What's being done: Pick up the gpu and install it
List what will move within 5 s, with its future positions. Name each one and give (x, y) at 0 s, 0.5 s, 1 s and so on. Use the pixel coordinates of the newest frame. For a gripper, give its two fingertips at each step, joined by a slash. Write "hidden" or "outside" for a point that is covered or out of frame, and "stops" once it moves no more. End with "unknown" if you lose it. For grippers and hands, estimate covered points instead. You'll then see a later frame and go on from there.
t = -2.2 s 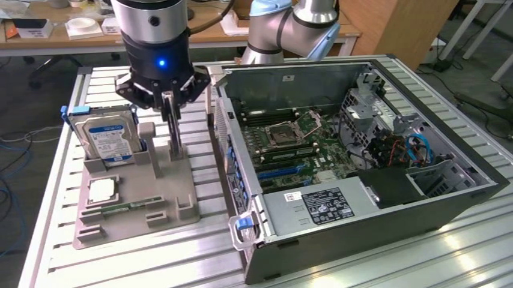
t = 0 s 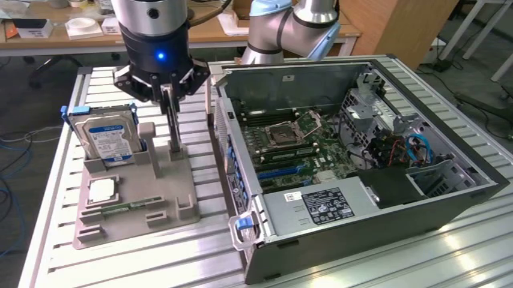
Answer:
graphics card: (172, 119) (172, 118) (171, 117) (171, 115) (171, 114) (171, 112) (171, 111) (170, 110) (170, 108) (169, 103) (168, 99)
gripper: (175, 109)/(165, 111) (175, 108)/(165, 109) (175, 106)/(165, 107) (175, 104)/(164, 106) (175, 103)/(164, 105) (175, 104)/(164, 106) (175, 105)/(164, 106) (175, 104)/(164, 106) (174, 103)/(163, 104) (174, 98)/(163, 100) (173, 95)/(162, 96)

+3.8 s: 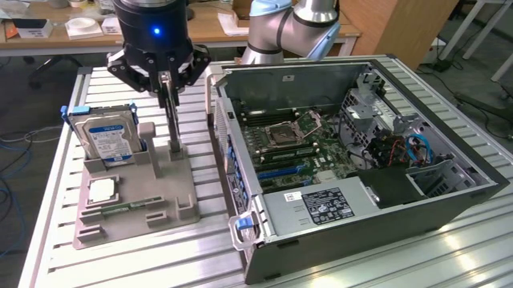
graphics card: (170, 110) (169, 105) (168, 100) (168, 98) (168, 97) (168, 98) (167, 96) (167, 93) (170, 92) (174, 92) (177, 91)
gripper: (175, 104)/(164, 105) (174, 100)/(163, 102) (173, 96)/(162, 97) (173, 94)/(162, 95) (173, 95)/(162, 97) (174, 99)/(162, 100) (174, 97)/(162, 99) (174, 94)/(162, 95) (175, 94)/(162, 95) (177, 93)/(165, 95) (182, 93)/(170, 94)

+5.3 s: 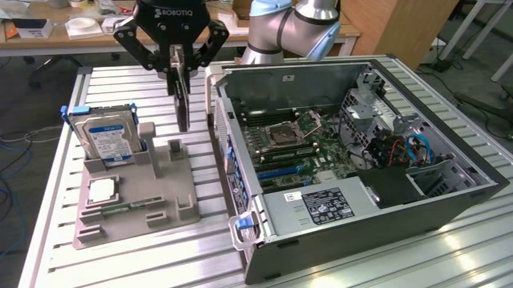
graphics card: (180, 91) (191, 90) (204, 90) (220, 88) (230, 88) (236, 87) (239, 87) (242, 87) (245, 87) (248, 86) (252, 86)
gripper: (186, 93)/(174, 94) (195, 92)/(183, 93) (204, 91)/(193, 92) (227, 89)/(216, 89) (233, 89)/(222, 89) (238, 88)/(228, 88) (241, 88)/(231, 88) (244, 87)/(234, 87) (248, 87)/(237, 87) (252, 87)/(241, 87) (256, 87)/(245, 87)

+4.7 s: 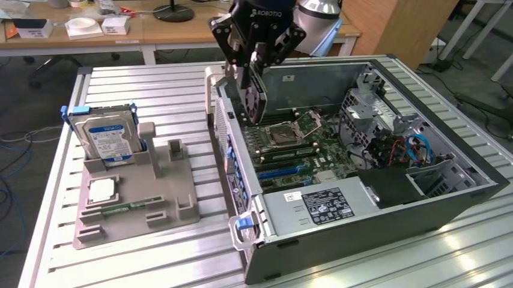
graphics card: (249, 86) (254, 86) (259, 85) (264, 85) (268, 85) (271, 85) (277, 85) (287, 85) (296, 85) (306, 85) (314, 85)
gripper: (253, 87)/(243, 87) (257, 87)/(247, 87) (262, 86)/(252, 87) (266, 86)/(256, 87) (270, 86)/(260, 87) (274, 86)/(264, 86) (281, 85)/(271, 86) (291, 85)/(282, 86) (300, 87)/(291, 87) (309, 88)/(301, 88) (317, 88)/(309, 89)

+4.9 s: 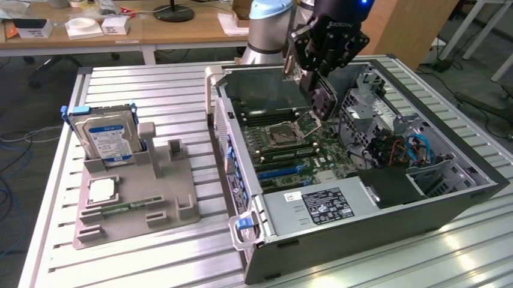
gripper: (316, 88)/(308, 89) (322, 88)/(313, 89) (325, 88)/(317, 89) (324, 88)/(317, 90) (323, 89)/(316, 91) (323, 90)/(316, 92) (322, 90)/(316, 92) stops

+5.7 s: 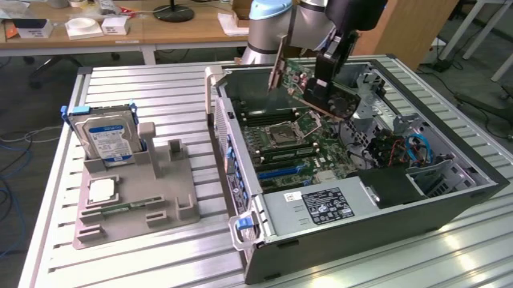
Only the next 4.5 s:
graphics card: (313, 87) (313, 88) (313, 89) (313, 90) (313, 92) (312, 95) (312, 97) stops
gripper: (322, 92)/(319, 97) (322, 93)/(319, 97) (322, 93)/(320, 98) (322, 94)/(321, 99) (322, 95)/(322, 101) (322, 98)/(321, 103) stops

